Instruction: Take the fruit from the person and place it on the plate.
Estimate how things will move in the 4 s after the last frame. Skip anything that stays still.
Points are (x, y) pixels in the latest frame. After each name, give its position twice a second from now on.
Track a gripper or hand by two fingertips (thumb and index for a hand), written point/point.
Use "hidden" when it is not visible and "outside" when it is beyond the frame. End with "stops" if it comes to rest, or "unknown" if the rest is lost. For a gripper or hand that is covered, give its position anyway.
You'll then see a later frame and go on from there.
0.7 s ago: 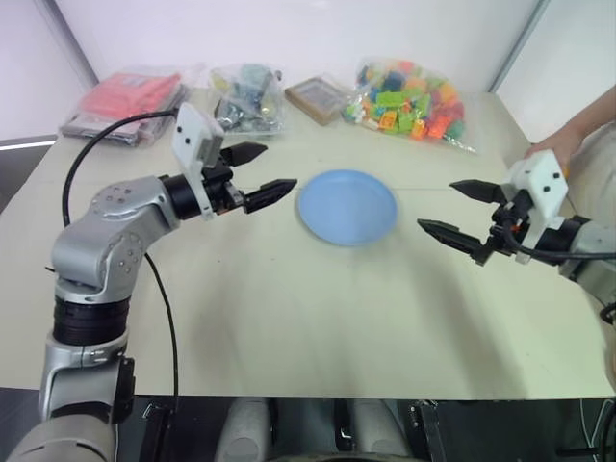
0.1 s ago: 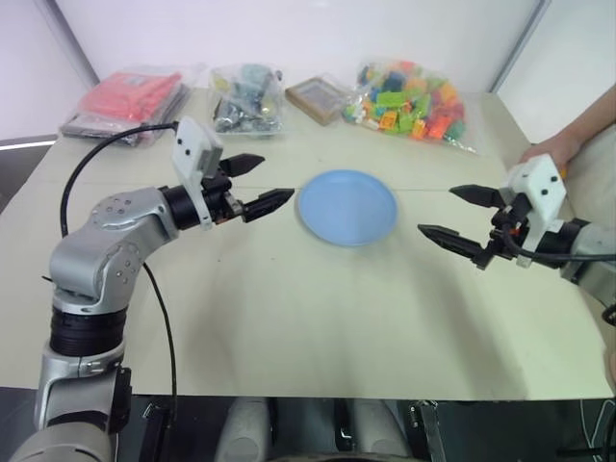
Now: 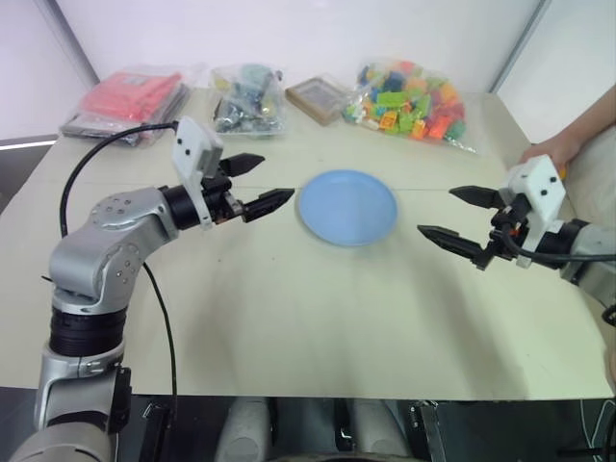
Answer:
orange fruit: (547, 172) (464, 127) (382, 82) (370, 75) (371, 77) (365, 79) (369, 80) (369, 86) (357, 172)
left gripper: (266, 158)/(295, 190) (266, 157)/(295, 189) (267, 156)/(296, 188) (268, 153)/(299, 186) (269, 144)/(301, 178) (269, 132)/(301, 166) (268, 127)/(301, 162) (264, 136)/(298, 169) (243, 185)/(274, 213)
right gripper: (449, 191)/(417, 227) (449, 190)/(418, 227) (450, 190)/(419, 226) (410, 140)/(394, 167) (367, 93)/(370, 112) (357, 77)/(362, 100) (342, 66)/(350, 93) (348, 82)/(351, 99) (341, 177)/(351, 173)
person's hand: (545, 181)/(520, 167) (470, 130)/(438, 128) (396, 79)/(356, 89) (385, 75)/(341, 87) (389, 78)/(341, 89) (385, 79)/(335, 91) (389, 79)/(337, 92) (399, 68)/(372, 64) (473, 161)/(462, 152)

